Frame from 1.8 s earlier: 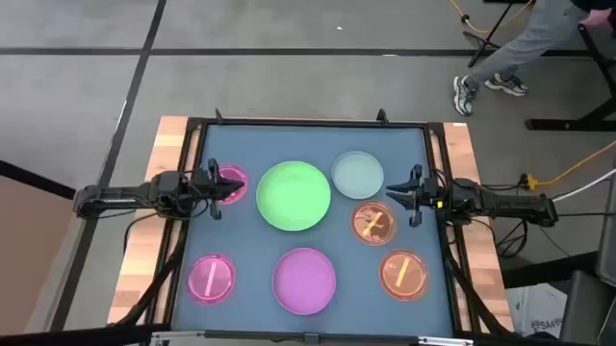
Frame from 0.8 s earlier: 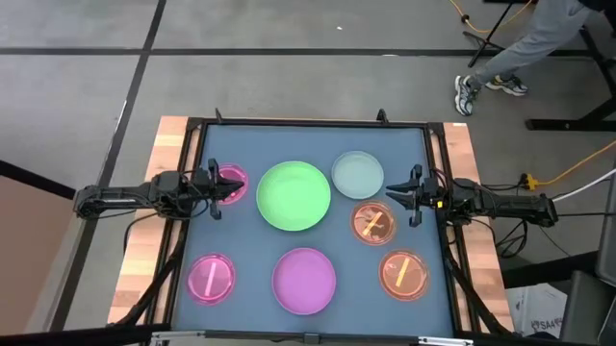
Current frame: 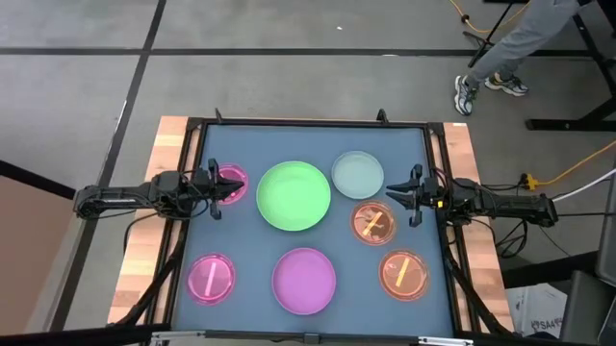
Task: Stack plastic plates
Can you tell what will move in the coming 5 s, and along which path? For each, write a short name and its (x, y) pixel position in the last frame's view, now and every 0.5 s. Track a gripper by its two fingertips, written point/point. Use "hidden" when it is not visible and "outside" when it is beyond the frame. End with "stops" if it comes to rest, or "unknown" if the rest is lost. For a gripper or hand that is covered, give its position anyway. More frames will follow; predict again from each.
robot's right gripper: (386, 193)/(387, 188) (387, 188)/(387, 184) (389, 182)/(390, 173) (392, 179)/(393, 170) (390, 181)/(391, 172) (391, 185)/(391, 175) (373, 187)/(374, 177) (334, 214)/(336, 203) (317, 243)/(319, 231) (318, 250)/(320, 238) (317, 258)/(319, 246)

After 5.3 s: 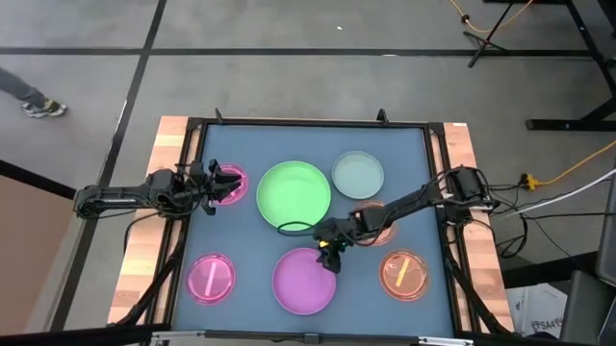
purple plastic plate: (304, 281) (304, 281) (309, 282) (312, 285) (310, 285) (299, 265) (290, 222) (290, 194) (292, 195) stops
robot's right gripper: (317, 260)/(319, 249) (318, 258)/(319, 250) (318, 256)/(318, 253) (318, 255)/(318, 255) (311, 256)/(311, 256) (301, 235)/(301, 235) (294, 189)/(294, 189) (300, 162)/(300, 162) (302, 171)/(302, 171) (305, 171)/(305, 171) (306, 170)/(307, 169)

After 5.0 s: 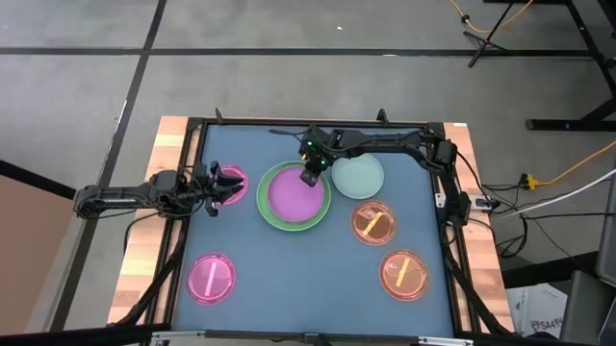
robot's right gripper: (306, 171)/(307, 169) (306, 170)/(308, 167) (304, 165)/(306, 163) (304, 154)/(306, 151) (327, 146)/(328, 143) (356, 145)/(357, 141) (370, 158)/(371, 154) (377, 153)/(380, 151) (373, 158)/(375, 156) stops

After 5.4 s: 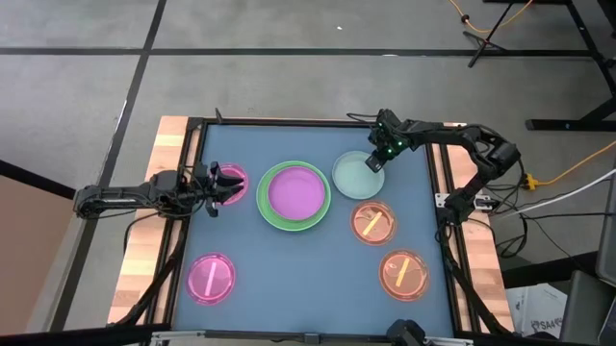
pale blue plastic plate: (358, 175) (354, 169) (349, 161) (332, 150) (306, 174) (304, 182) (301, 191) stops
robot's left gripper: (243, 181)/(243, 187) (243, 181)/(243, 187) (243, 181)/(243, 187) (243, 180)/(243, 186) (243, 179)/(243, 185) (243, 180)/(244, 186) (244, 180)/(244, 186) (244, 180)/(244, 186) (244, 180)/(244, 186) (241, 172)/(243, 177) (236, 162)/(238, 167)
robot's right gripper: (372, 162)/(373, 161) (369, 158)/(369, 158) (365, 141)/(365, 141) (346, 130)/(346, 130) (312, 151)/(312, 151) (308, 165)/(308, 165) (308, 169)/(309, 169) (308, 170)/(309, 168) (308, 171)/(310, 167) (311, 164)/(312, 160) (332, 160)/(333, 156)

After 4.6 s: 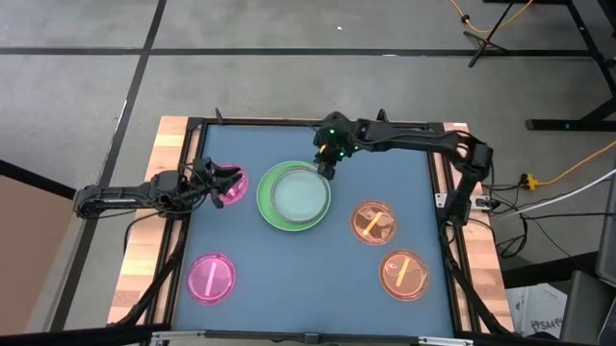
robot's left gripper: (240, 169)/(242, 174) (234, 160)/(237, 165) (232, 151)/(236, 156) (233, 146)/(237, 151) (243, 153)/(246, 159) (243, 155)/(245, 161) (242, 158)/(243, 165) (242, 161)/(242, 167) (240, 163)/(239, 169) stops
robot's right gripper: (314, 161)/(316, 157) (335, 160)/(336, 156) (330, 159)/(332, 154) (329, 159)/(331, 154) (329, 162)/(330, 158) (330, 163)/(331, 159) stops

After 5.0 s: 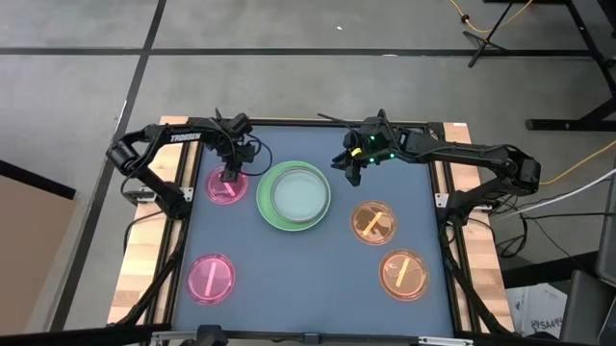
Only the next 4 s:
robot's left gripper: (242, 167)/(241, 173) (240, 165)/(240, 171) (239, 167)/(239, 173) (239, 169)/(239, 171) (239, 169)/(239, 170) (237, 169)/(237, 169) (235, 166)/(235, 166) (233, 165)/(233, 165) (231, 162)/(231, 162)

